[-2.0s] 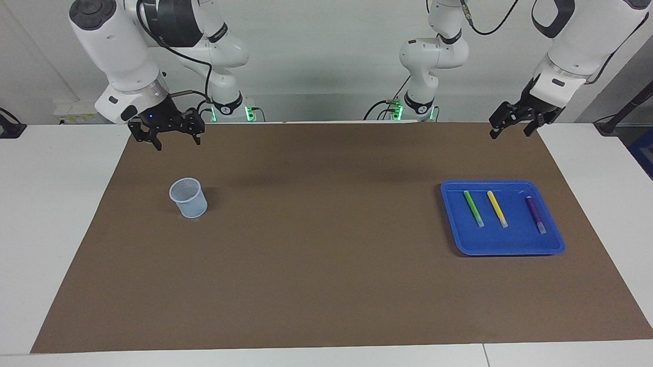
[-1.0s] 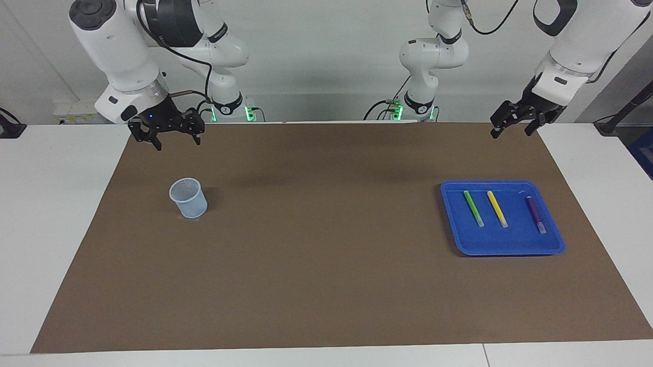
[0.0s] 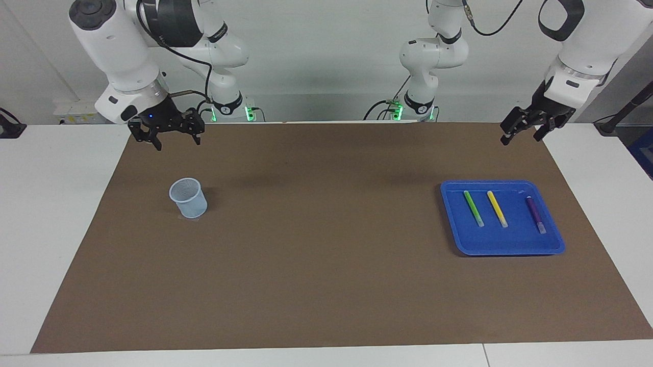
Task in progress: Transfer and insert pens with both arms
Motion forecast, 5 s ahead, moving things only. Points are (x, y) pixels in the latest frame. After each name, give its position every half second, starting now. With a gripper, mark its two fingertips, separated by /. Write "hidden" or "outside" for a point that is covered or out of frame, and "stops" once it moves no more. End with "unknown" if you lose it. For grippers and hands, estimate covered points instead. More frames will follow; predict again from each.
robot's left gripper: (507, 144)/(537, 140) (497, 152)/(525, 148) (489, 166)/(516, 161) (483, 182)/(509, 178) (476, 199)/(501, 194) (471, 210)/(495, 205) (468, 217)/(491, 212) (468, 218)/(487, 214) (474, 219)/(481, 218) stops

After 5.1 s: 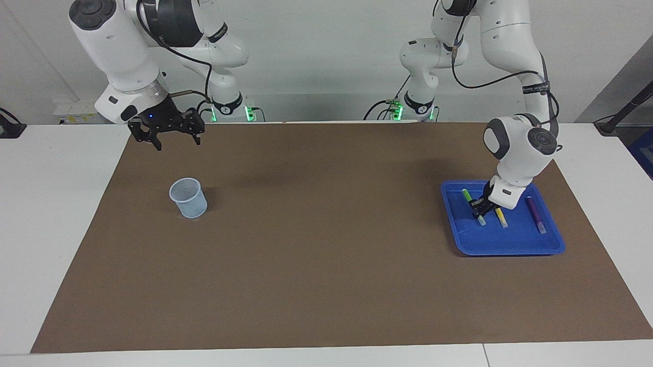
green pen: (473, 207) (474, 197) (462, 180) (445, 162) (422, 142) (403, 128) (390, 128) (371, 127) stops
robot's left gripper: (476, 218)/(480, 216) (477, 210)/(481, 209) (465, 194)/(469, 191) (452, 176)/(454, 172) (432, 151)/(432, 147) (407, 138)/(407, 134) (390, 139)/(389, 135) (377, 137)/(376, 133) stops
robot's right gripper: (161, 148)/(197, 143) (161, 148)/(197, 143) (161, 148)/(197, 143) (161, 148)/(197, 143) (166, 148)/(202, 142) (223, 142)/(255, 129) (274, 130)/(304, 119) (313, 121)/(340, 117) (348, 114)/(371, 113) (352, 113)/(376, 112) (357, 118)/(374, 118)

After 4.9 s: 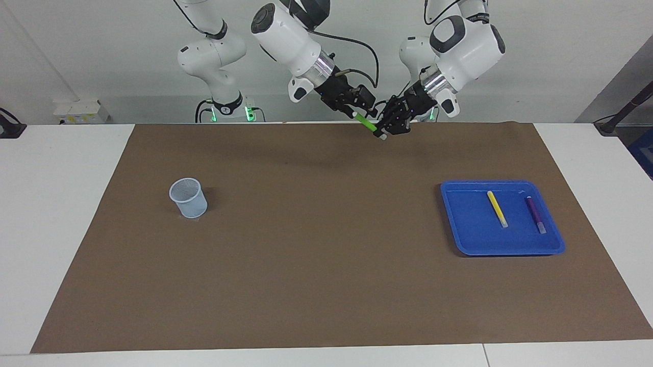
green pen: (369, 125) (369, 125) (369, 125) (368, 125) (366, 128) (301, 140) (229, 150) (203, 167) (193, 177) (189, 178) (188, 187)
robot's left gripper: (376, 135)/(374, 131) (376, 134)/(375, 130) (376, 134)/(374, 130) (377, 133)/(375, 128) (383, 131)/(378, 117) (397, 132)/(401, 122) (433, 132)/(446, 128) (469, 132)/(487, 131) (483, 142)/(503, 142) (487, 162)/(506, 162) (488, 183)/(507, 183)
robot's right gripper: (355, 117)/(375, 115) (360, 120)/(373, 119) (365, 120)/(370, 120) (364, 121)/(369, 121) (352, 127)/(357, 126) (298, 138)/(303, 136) (219, 148)/(224, 145) (192, 166)/(197, 162) (190, 178)/(194, 174) (180, 178)/(184, 174) (182, 190)/(186, 186)

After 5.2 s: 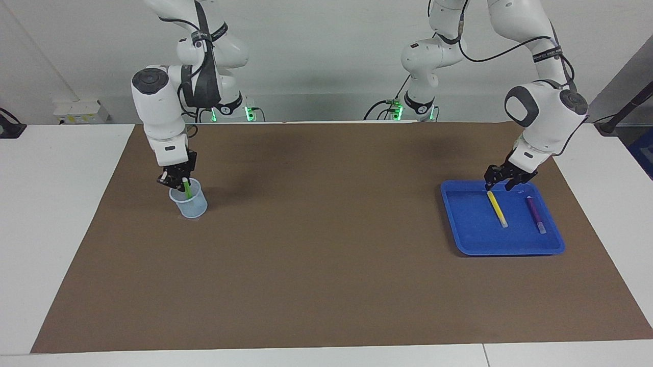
yellow pen: (498, 209) (498, 209) (498, 209) (500, 209) (500, 206) (494, 199) (476, 185) (452, 169) (434, 153) (419, 140) (408, 137)
robot's left gripper: (489, 189)/(507, 189) (495, 205)/(512, 204) (493, 213)/(511, 212) (501, 216)/(506, 216) (500, 215)/(504, 215) (499, 208)/(503, 207) (479, 191)/(482, 189) (455, 178)/(455, 174) (434, 161)/(434, 157) (425, 147)/(424, 143) (409, 144)/(408, 140)
robot's right gripper: (182, 191)/(187, 186) (181, 192)/(199, 171) (214, 179)/(235, 158) (247, 167)/(271, 148) (282, 151)/(309, 137) (306, 138)/(333, 129) (325, 129)/(351, 124) (332, 127)/(357, 124) (359, 125)/(381, 123) (377, 121)/(399, 117) (394, 120)/(416, 114)

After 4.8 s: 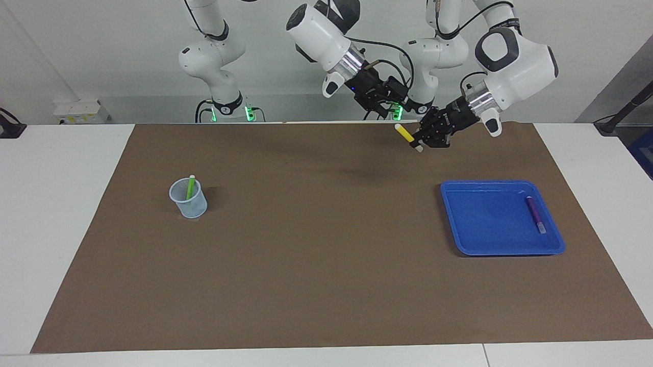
yellow pen: (409, 138) (407, 136) (405, 134) (405, 133) (404, 133) (403, 132) (403, 131) (403, 131) (405, 131) (407, 127) (396, 128)
robot's left gripper: (412, 146)/(411, 142) (409, 143)/(408, 139) (408, 142)/(407, 138) (408, 141)/(407, 137) (407, 140)/(406, 136) (408, 140)/(406, 135) (408, 140)/(406, 135) (408, 140)/(407, 135) (408, 140)/(407, 135) (409, 139)/(407, 133) (414, 144)/(406, 121)
robot's right gripper: (389, 116)/(411, 110) (394, 128)/(415, 123) (397, 129)/(413, 125) (398, 133)/(410, 130) (400, 138)/(403, 137) (395, 135)/(411, 131) (400, 135)/(408, 133) (401, 136)/(406, 134) (401, 136)/(406, 135) (402, 133)/(407, 132) (392, 134)/(397, 132)

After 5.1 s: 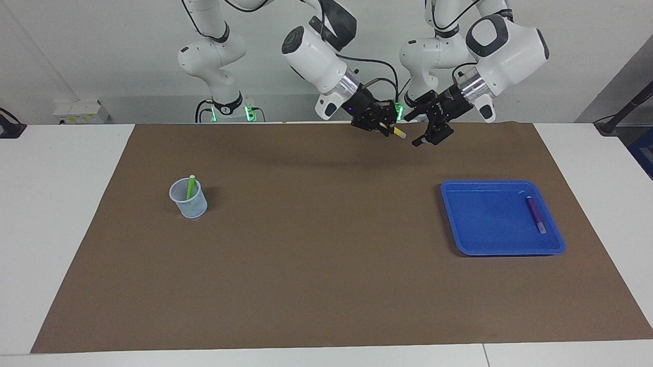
yellow pen: (391, 128) (350, 134) (283, 146) (231, 160) (204, 175) (185, 185) (180, 187) (188, 202) stops
robot's left gripper: (414, 144)/(406, 121) (413, 139)/(421, 124) (447, 138)/(466, 132) (476, 140)/(501, 139) (494, 162)/(520, 162) (496, 183)/(522, 184) (493, 188)/(520, 189) (496, 188)/(524, 191) (504, 191)/(531, 196) (506, 203)/(534, 208) (513, 209)/(540, 213)
robot's right gripper: (390, 134)/(395, 132) (352, 141)/(358, 138) (285, 155)/(289, 151) (220, 164)/(224, 158) (198, 183)/(201, 178) (189, 184)/(192, 179) (184, 187)/(188, 182) (186, 191)/(197, 178) (198, 187)/(219, 165) (247, 166)/(272, 147) (282, 146)/(307, 137)

